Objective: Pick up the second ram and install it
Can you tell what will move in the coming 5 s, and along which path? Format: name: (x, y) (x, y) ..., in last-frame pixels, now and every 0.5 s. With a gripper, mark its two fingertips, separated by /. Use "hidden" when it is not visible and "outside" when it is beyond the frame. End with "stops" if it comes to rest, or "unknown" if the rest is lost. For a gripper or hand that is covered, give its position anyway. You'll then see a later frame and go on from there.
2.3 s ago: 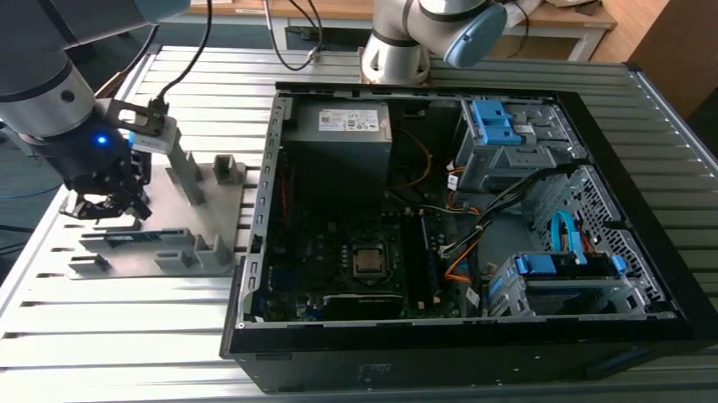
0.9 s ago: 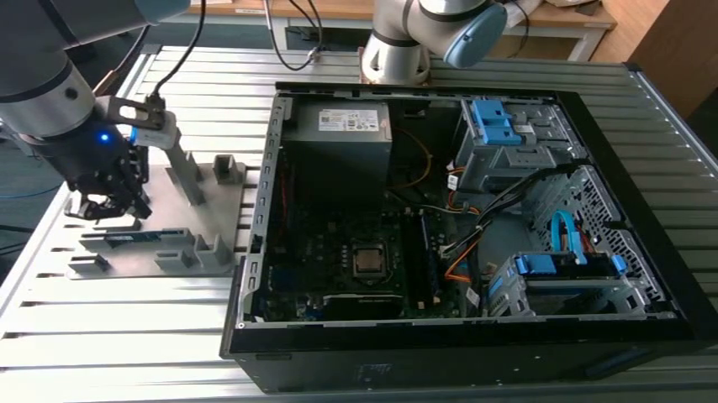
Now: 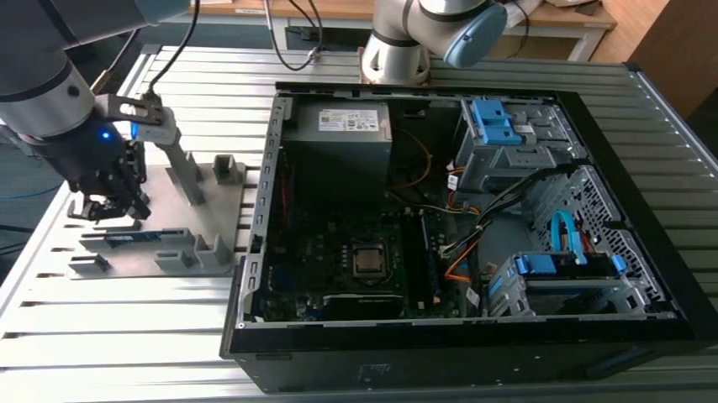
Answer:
gripper: (140, 215)/(140, 215) (138, 219)/(138, 219) (138, 219)/(138, 219) (138, 219)/(138, 220) (139, 217)/(137, 222) (139, 217)/(133, 229) (139, 225)/(133, 237) (141, 228)/(136, 240) stops

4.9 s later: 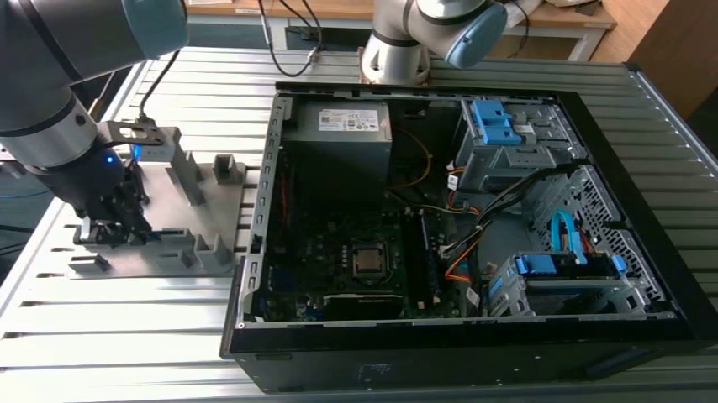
RAM stick: (135, 237) (135, 237) (135, 237) (135, 237) (135, 237) (135, 237) (132, 235) (128, 232) (126, 229) stops
gripper: (142, 231)/(137, 243) (142, 231)/(137, 243) (141, 233)/(138, 241) (140, 236)/(139, 238) (140, 236)/(139, 238) (140, 236)/(139, 239) (139, 235)/(138, 237) (137, 231)/(136, 234) (134, 228)/(133, 230) (132, 225)/(131, 227) (130, 222)/(129, 225)

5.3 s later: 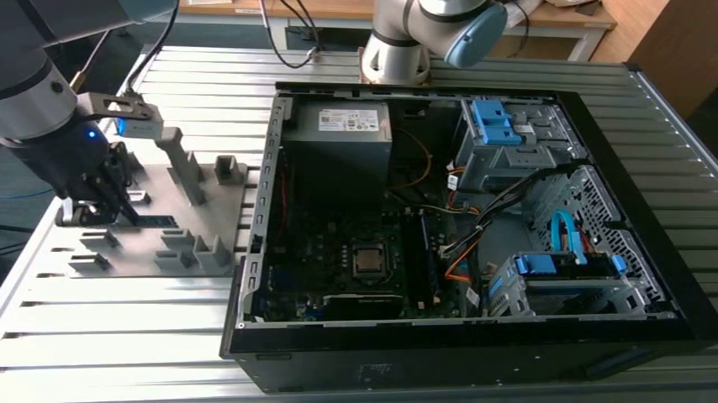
RAM stick: (122, 223) (122, 221) (121, 219) (120, 217) (118, 215) (117, 213) (116, 211) (114, 209) (113, 208) stops
gripper: (129, 221)/(128, 224) (127, 220)/(126, 222) (126, 218)/(125, 220) (125, 216)/(123, 218) (123, 214)/(122, 216) (122, 212)/(121, 215) (120, 210)/(119, 213) (119, 208)/(118, 211) (117, 206)/(116, 209) (115, 204)/(114, 206) (114, 202)/(112, 204)

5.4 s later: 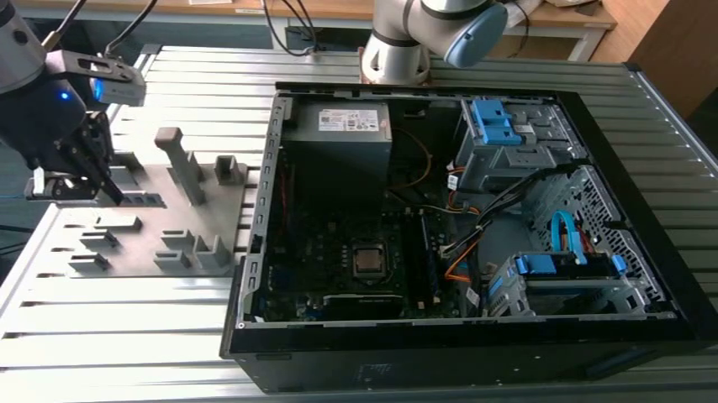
RAM stick: (109, 201) (108, 200) (107, 197) (105, 196) (103, 194) (102, 192) (100, 191) (98, 189) (97, 187) stops
gripper: (112, 200)/(111, 203) (111, 198)/(110, 201) (110, 196)/(108, 199) (108, 195)/(107, 197) (107, 193)/(106, 195) (105, 191)/(104, 193) (104, 189)/(103, 192) (103, 188)/(102, 190) (102, 186)/(100, 189) stops

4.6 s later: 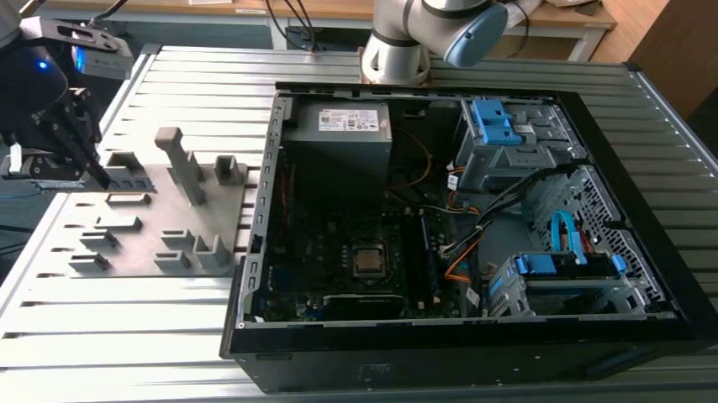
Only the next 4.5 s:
RAM stick: (95, 185) (93, 183) (92, 181) (90, 179) (88, 177) (86, 175) (84, 174) (80, 169) (74, 162) (67, 154)
gripper: (100, 184)/(99, 187) (99, 182)/(97, 185) (97, 180)/(96, 183) (95, 178)/(94, 180) (94, 176)/(93, 178) (93, 174)/(91, 177) (91, 172)/(90, 175) (89, 169)/(87, 171) (83, 162)/(81, 164) (75, 152)/(74, 154)

